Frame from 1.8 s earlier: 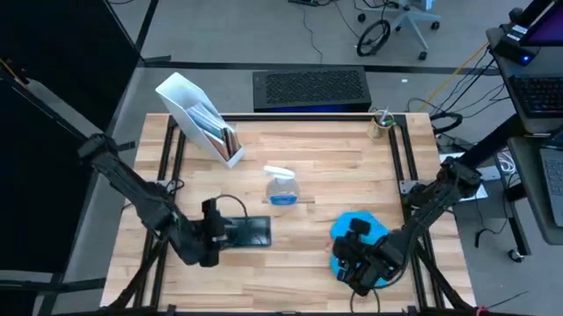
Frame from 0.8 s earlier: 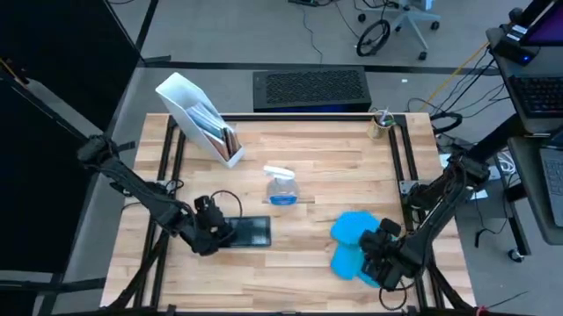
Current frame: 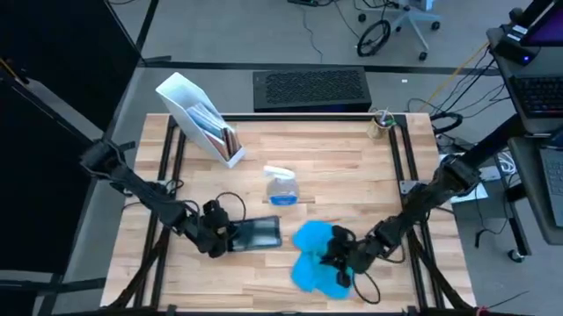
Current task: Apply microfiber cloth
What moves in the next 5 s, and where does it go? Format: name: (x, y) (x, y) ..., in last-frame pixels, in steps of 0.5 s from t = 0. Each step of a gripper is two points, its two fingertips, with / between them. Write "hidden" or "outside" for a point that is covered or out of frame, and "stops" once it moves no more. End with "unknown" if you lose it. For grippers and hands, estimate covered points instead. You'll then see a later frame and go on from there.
blue microfiber cloth: (321, 258) (273, 254) (252, 254) (252, 256) (254, 269) (252, 273) (258, 277) (274, 263) (281, 242) (282, 248) (285, 255)
left gripper: (235, 239)/(237, 232) (236, 240)/(238, 233) (237, 241)/(238, 233) (238, 242)/(239, 235) (242, 241)/(243, 234) (242, 241)/(243, 234) (242, 241)/(243, 234) (241, 246)/(242, 239) (239, 254)/(240, 246) (239, 249)/(240, 242) (238, 248)/(240, 237)
right gripper: (321, 261)/(322, 256) (265, 247)/(265, 243) (241, 242)/(241, 239) (239, 245)/(239, 241) (244, 259)/(244, 255) (243, 258)/(243, 255) (251, 258)/(251, 255) (267, 247)/(267, 244) (271, 234)/(271, 230) (272, 242)/(272, 239) (275, 244)/(275, 241)

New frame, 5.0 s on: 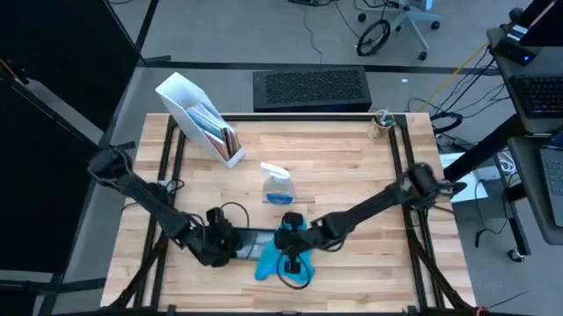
blue microfiber cloth: (285, 255) (319, 231) stops
left gripper: (238, 248)/(240, 237) (230, 239)/(233, 220) (240, 221)/(241, 209) (247, 202)/(247, 199) (242, 187)/(242, 185) (235, 183)/(235, 181) (231, 190)/(231, 189) (223, 192)/(223, 190) stops
right gripper: (275, 244)/(275, 241) (324, 225)/(323, 212) (326, 205)/(325, 192) (328, 186)/(327, 176) (338, 183)/(338, 178) (346, 178)/(346, 174) (352, 177)/(352, 172) stops

